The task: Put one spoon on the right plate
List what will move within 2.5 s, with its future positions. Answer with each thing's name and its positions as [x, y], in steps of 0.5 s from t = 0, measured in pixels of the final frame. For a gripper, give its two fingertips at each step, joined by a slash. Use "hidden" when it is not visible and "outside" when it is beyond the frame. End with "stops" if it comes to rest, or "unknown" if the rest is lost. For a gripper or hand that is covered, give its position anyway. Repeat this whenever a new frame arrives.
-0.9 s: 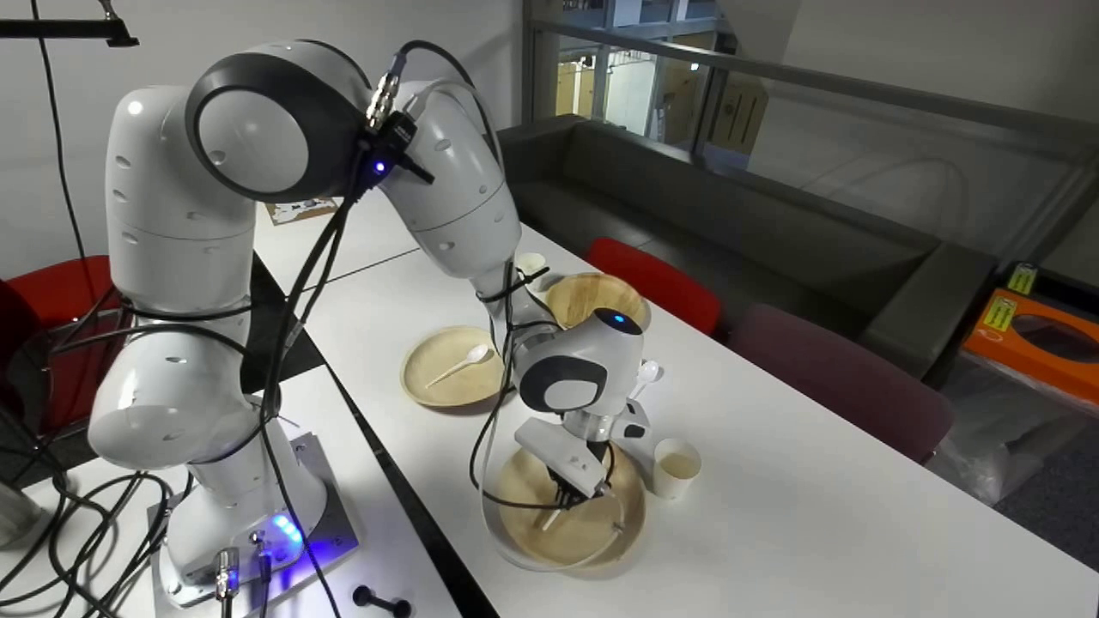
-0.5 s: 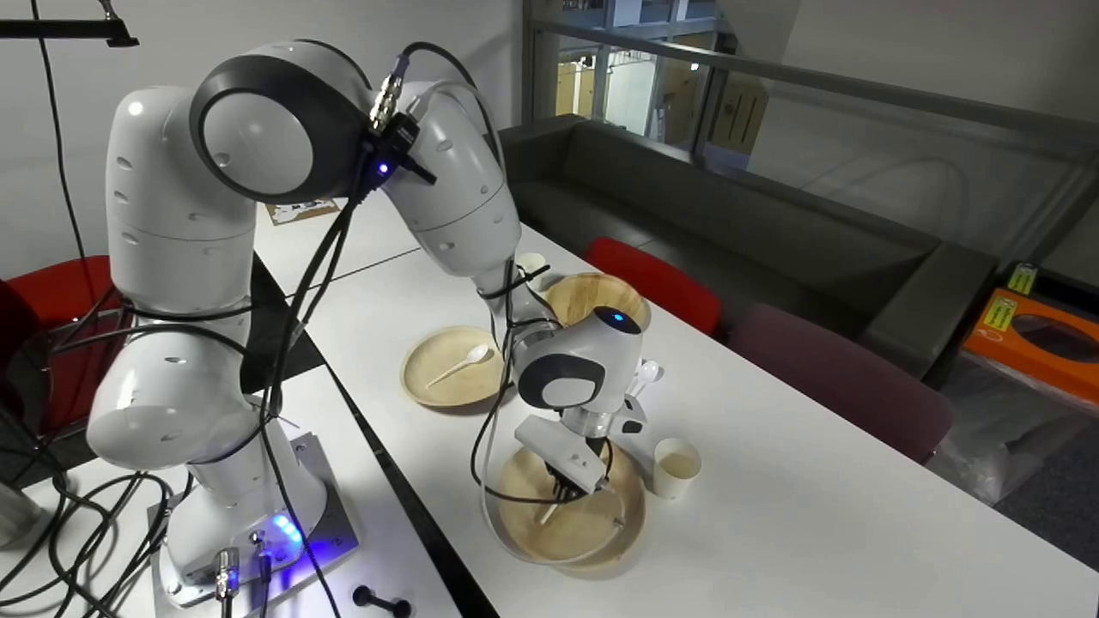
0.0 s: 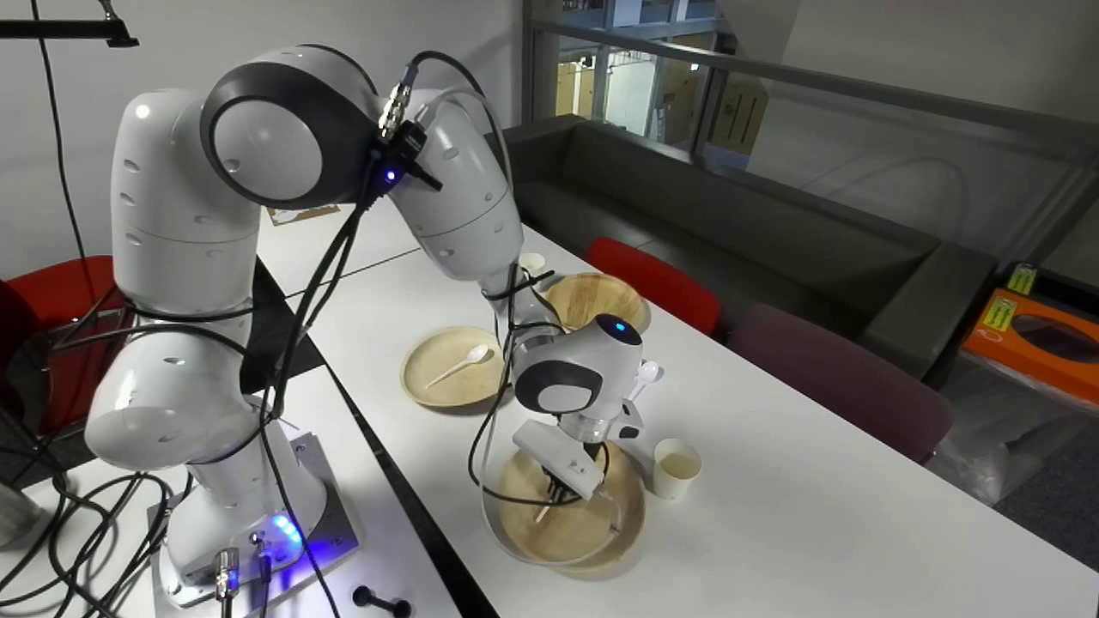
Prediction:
gripper: [558, 499]/[556, 497] [561, 504]/[552, 496] [573, 510]/[541, 485] [579, 511]/[539, 478] [580, 491]/[538, 457] [578, 455]/[534, 424]

